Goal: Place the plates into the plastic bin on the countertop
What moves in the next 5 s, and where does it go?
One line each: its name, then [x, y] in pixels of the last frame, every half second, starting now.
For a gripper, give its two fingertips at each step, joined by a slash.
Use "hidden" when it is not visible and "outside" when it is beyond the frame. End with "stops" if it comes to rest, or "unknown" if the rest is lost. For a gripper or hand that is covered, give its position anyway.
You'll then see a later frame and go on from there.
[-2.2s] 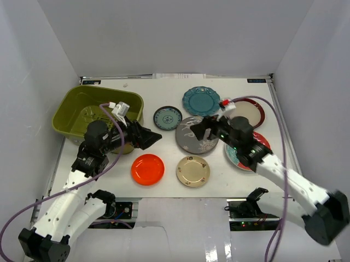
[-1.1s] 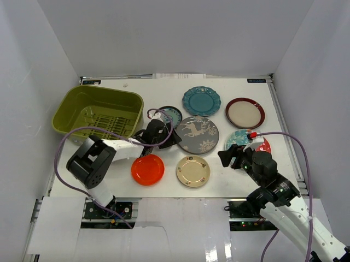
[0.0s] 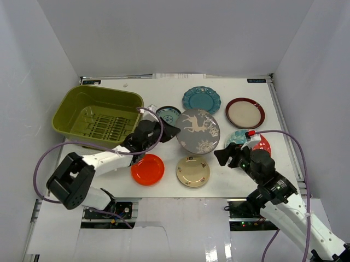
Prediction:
gray reindeer plate: [198, 132] [158, 101] [113, 110] [109, 122] [110, 132] stops
teal scalloped plate: [201, 102] [201, 102] [201, 102] [201, 102] [201, 102] [201, 102] [201, 101] [200, 94] [203, 83] [194, 103] [178, 102]
robot's left gripper: [179, 129]/[179, 129] [117, 91]/[117, 90] [89, 115]/[90, 115] [89, 127]/[95, 116] [88, 114]/[98, 101] [124, 108]/[137, 103] [151, 116]/[162, 119] [160, 114]/[170, 117] [169, 111]/[178, 107] [185, 108]/[186, 107] [168, 104]/[170, 103]
robot's right gripper: [214, 151]/[226, 150] [216, 149]/[227, 148] [213, 152]/[224, 149] [205, 157]/[216, 154] [205, 146]/[212, 147] [205, 118]/[214, 126] [204, 106]/[207, 113] [209, 103]/[210, 103] [216, 96]/[216, 97] [213, 111]/[213, 112] [212, 115]/[214, 120]

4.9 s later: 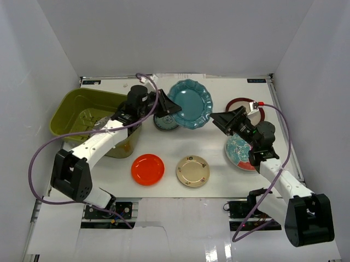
teal scalloped plate: [190, 104] [94, 96] [104, 119] [104, 121] [104, 124] [109, 127] stops
maroon-rimmed cream plate: [245, 113] [245, 113] [245, 113] [245, 113] [245, 113] [245, 113] [245, 113] [244, 112] [240, 106] [227, 99] [204, 106]
robot's left gripper: [177, 107]/[179, 106] [87, 108]/[89, 105] [100, 127]/[101, 125] [88, 125]/[99, 111] [83, 128]/[98, 117] [87, 133]/[102, 124] [111, 95]/[126, 88] [176, 125]/[188, 127] [177, 120]/[190, 123] [188, 104]/[202, 103] [187, 100]/[191, 99]
robot's right gripper: [211, 114]/[213, 120] [210, 126]/[215, 129] [208, 132]/[214, 134] [211, 130]/[220, 134] [223, 117]/[234, 123] [240, 107]/[254, 115] [263, 108]/[270, 117] [259, 121]/[263, 129] [253, 118]/[253, 118] [234, 101]/[235, 101] [219, 113]/[219, 114]

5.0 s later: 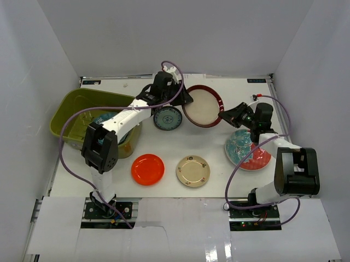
maroon-rimmed cream plate: [203, 106] [154, 97] [107, 101] [107, 121] [104, 124] [102, 127] stops
red and teal floral plate: [248, 150] [248, 150] [248, 150] [248, 150] [248, 150] [248, 150] [247, 149] [234, 137] [207, 123] [171, 110] [120, 108]
robot's left gripper: [187, 100]/[191, 99] [132, 92]/[135, 90] [90, 106]/[92, 103] [92, 126]/[98, 116] [80, 119]/[91, 106] [104, 102]/[118, 92] [174, 127]/[184, 130] [178, 132]/[189, 133] [185, 121]/[197, 120] [178, 111]/[179, 111] [85, 99]/[86, 97]
robot's right gripper: [219, 113]/[219, 114] [213, 105]/[218, 110] [207, 115]/[213, 118] [209, 116]/[217, 119] [221, 122]/[234, 129] [264, 134]/[276, 149] [259, 150]/[265, 163] [247, 146]/[247, 146] [224, 127]/[224, 127] [214, 120]/[217, 126] [207, 126]/[213, 129]

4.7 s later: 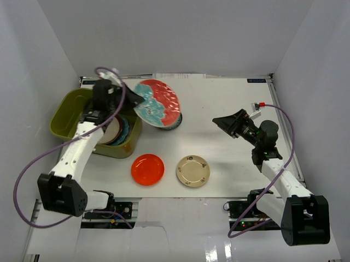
red and teal floral plate: [156, 103] [103, 111] [105, 116] [105, 124] [103, 126] stops
small beige plate: [193, 171] [193, 171] [193, 171] [192, 172] [160, 142] [127, 111] [104, 119] [101, 125] stops
robot's left gripper: [142, 99]/[143, 98] [90, 118]/[91, 116] [88, 130]/[97, 116] [82, 112]/[97, 100] [95, 106]/[109, 97] [115, 85]/[130, 87] [126, 93]/[142, 97] [128, 98]/[145, 103] [133, 104]/[150, 110] [136, 107]/[152, 112] [137, 115]/[153, 119]
robot's right gripper: [213, 119]/[218, 124] [204, 131]/[213, 133] [201, 158]/[213, 159] [201, 167]/[205, 167] [200, 144]/[200, 144] [144, 99]/[144, 99] [112, 110]/[121, 108] [171, 97]/[182, 99] [180, 117]/[181, 117] [181, 100]/[188, 102] [174, 116]/[177, 117]

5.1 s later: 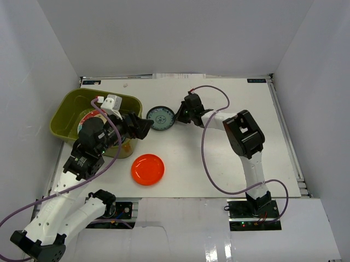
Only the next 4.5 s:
small blue patterned plate: [161, 118] [157, 96] [128, 100] [105, 120] [102, 126] [102, 126] [102, 126] [102, 126] [102, 126] hidden
small orange plate: [148, 169] [148, 169] [148, 169] [148, 169] [148, 169] [145, 170] [152, 142] [127, 119] [102, 121] [99, 122]
robot's left gripper: [137, 116]/[153, 120] [136, 108]/[152, 112] [119, 92]/[136, 98] [121, 93]/[138, 98] [123, 98]/[140, 102] [125, 101]/[142, 105] [128, 101]/[144, 104] [120, 89]/[138, 95] [113, 90]/[132, 94] [125, 99]/[142, 103]
robot's right gripper: [174, 118]/[174, 118] [188, 99]/[188, 99] [133, 97]/[133, 97] [118, 108]/[127, 106] [158, 153]/[168, 148] [159, 169]/[160, 168] [173, 145]/[173, 145] [139, 103]/[139, 103] [111, 112]/[121, 111] [171, 127]/[186, 120]

